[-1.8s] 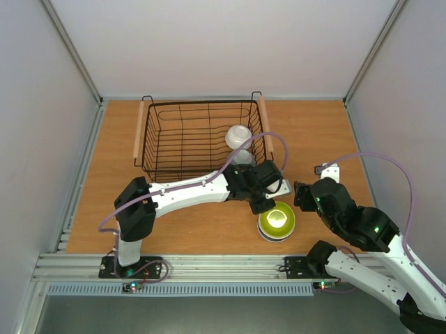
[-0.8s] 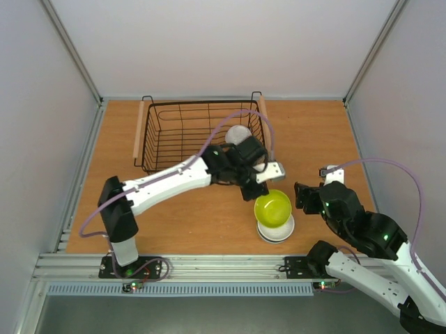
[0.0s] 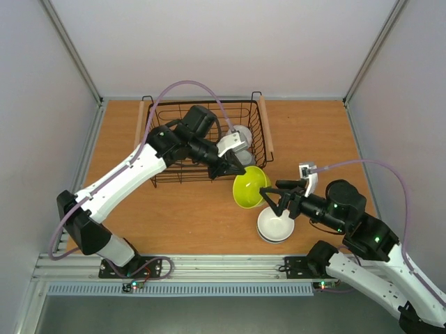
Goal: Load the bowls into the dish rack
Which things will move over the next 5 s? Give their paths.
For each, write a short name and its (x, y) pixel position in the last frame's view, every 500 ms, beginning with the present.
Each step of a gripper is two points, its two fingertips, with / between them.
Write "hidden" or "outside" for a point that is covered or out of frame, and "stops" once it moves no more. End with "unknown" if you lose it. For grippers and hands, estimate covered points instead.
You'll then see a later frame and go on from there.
lime green bowl: (251, 187) (248, 184) (248, 182) (230, 147) (206, 118) hidden hidden hidden (202, 151) stops
left gripper: (242, 175)/(246, 172) (239, 171)/(243, 168) (238, 170)/(242, 168) (193, 160)/(208, 141) (167, 155)/(179, 134) (167, 157)/(181, 138) (168, 158)/(183, 140) (168, 158)/(183, 140) (169, 157)/(183, 139) (171, 159)/(187, 141) (203, 180)/(221, 169)
right gripper: (260, 190)/(278, 215) (248, 189)/(268, 212) (249, 187)/(266, 205) (223, 149)/(227, 159) (195, 123)/(200, 132) (193, 139)/(200, 146) (195, 148)/(201, 153) (192, 153)/(199, 160) (186, 158)/(199, 167) (247, 120)/(250, 136) (284, 139)/(285, 161)

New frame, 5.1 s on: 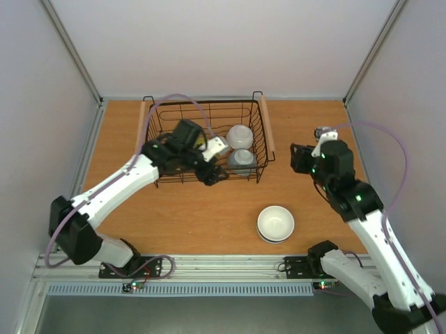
left gripper: (210, 184)/(229, 175) (243, 209)/(261, 203) (256, 217)/(274, 211) (255, 219)/(274, 213) (256, 222)/(275, 217) (258, 222)/(273, 218) (261, 221)/(269, 219) (261, 221)/(269, 219) (254, 220)/(273, 216) stops
right gripper: (292, 145)/(292, 167) (293, 183)/(298, 207) stops

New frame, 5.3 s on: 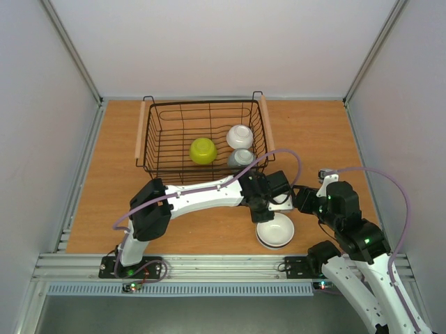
orange bowl with white interior: (275, 229) (272, 227) (269, 225) (267, 223) (267, 222) (264, 215) (260, 202) (249, 167) (250, 168) (248, 167) (245, 163)
cream white bowl: (275, 232) (272, 230) (269, 228) (266, 227) stops
left gripper: (254, 223)/(272, 219) (254, 223)/(272, 220) (254, 223)/(271, 220) (255, 221)/(268, 218) (257, 219)/(264, 217) (252, 209)/(258, 207) (247, 193)/(251, 191) (239, 159)/(244, 156) (242, 161)/(246, 158) (241, 159)/(244, 157) (237, 156)/(240, 152)
right gripper: (292, 186)/(298, 210) (293, 186)/(298, 210) (293, 186)/(298, 210) (293, 186)/(297, 210) (293, 186)/(297, 210) (290, 186)/(294, 209) (286, 187)/(291, 208) (270, 181)/(282, 202) (255, 169)/(271, 188) (252, 166)/(265, 181) (250, 163)/(256, 170)

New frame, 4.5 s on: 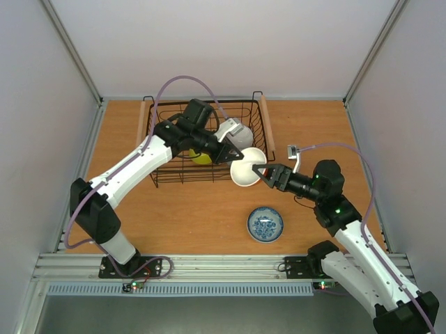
lime green bowl: (202, 151) (202, 151) (202, 151) (202, 151) (200, 150) (195, 150) (194, 150) (193, 152) (192, 155) (192, 155) hidden
orange bowl with white interior: (248, 167) (245, 163) (240, 148) (223, 141) (218, 148) (217, 155) (215, 156) (213, 160) (211, 165) (209, 167) (208, 169)
left gripper: (241, 159)/(244, 157) (237, 155)/(240, 152) (223, 161)/(236, 150) (189, 149)/(201, 128) (175, 150)/(185, 128) (171, 154)/(181, 132) (160, 150)/(168, 125) stops
right gripper: (252, 166)/(264, 180) (250, 163)/(255, 169) (243, 148)/(246, 152) (219, 138)/(221, 142) (207, 145)/(211, 150) (203, 157)/(208, 162) (199, 161)/(205, 166) (195, 167)/(201, 172) (192, 173)/(197, 178) (189, 174)/(195, 180) (186, 174)/(193, 180)

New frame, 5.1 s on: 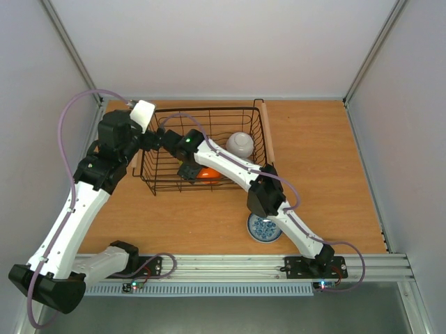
orange bowl with white interior: (208, 169) (206, 173) (202, 180) (212, 175) (204, 174) stops
left gripper: (157, 150)/(164, 126) (156, 149)/(164, 125) (155, 149)/(163, 125) (157, 148)/(164, 122) (169, 152)/(180, 129) (216, 192)/(233, 180) (240, 221)/(260, 217) (250, 224)/(270, 221) stops
right gripper: (185, 175)/(193, 180) (177, 174)/(190, 182) (174, 173)/(189, 182) (188, 166)/(202, 177) (226, 143)/(232, 161) (273, 151)/(270, 175) (300, 172)/(295, 196) (299, 177)/(294, 200) stops

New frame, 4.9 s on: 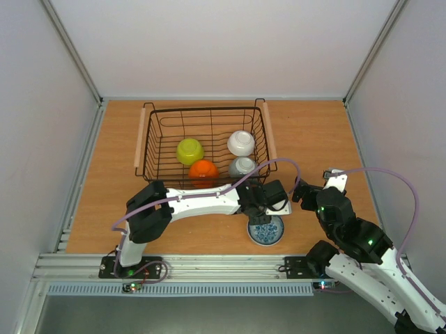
blue patterned bowl: (266, 228) (266, 226) (266, 226) (266, 226) (267, 227) (263, 222) (237, 177) (217, 160) (215, 163) (215, 162) (203, 137)
left gripper: (252, 225)/(269, 222) (252, 223)/(271, 220) (251, 222)/(271, 219) (251, 223)/(271, 220) (257, 223)/(266, 221) (252, 216)/(257, 215) (227, 166)/(230, 163) (208, 155)/(210, 151) (206, 157)/(208, 154) (202, 159)/(207, 153) (163, 150)/(171, 127)
right gripper: (298, 177)/(293, 200) (296, 178)/(293, 201) (296, 178)/(293, 201) (296, 178)/(293, 201) (296, 178)/(293, 201) (294, 174)/(291, 197) (280, 171)/(284, 196) (229, 178)/(249, 197) (219, 174)/(241, 190) (216, 170)/(226, 178) (196, 142)/(201, 147)

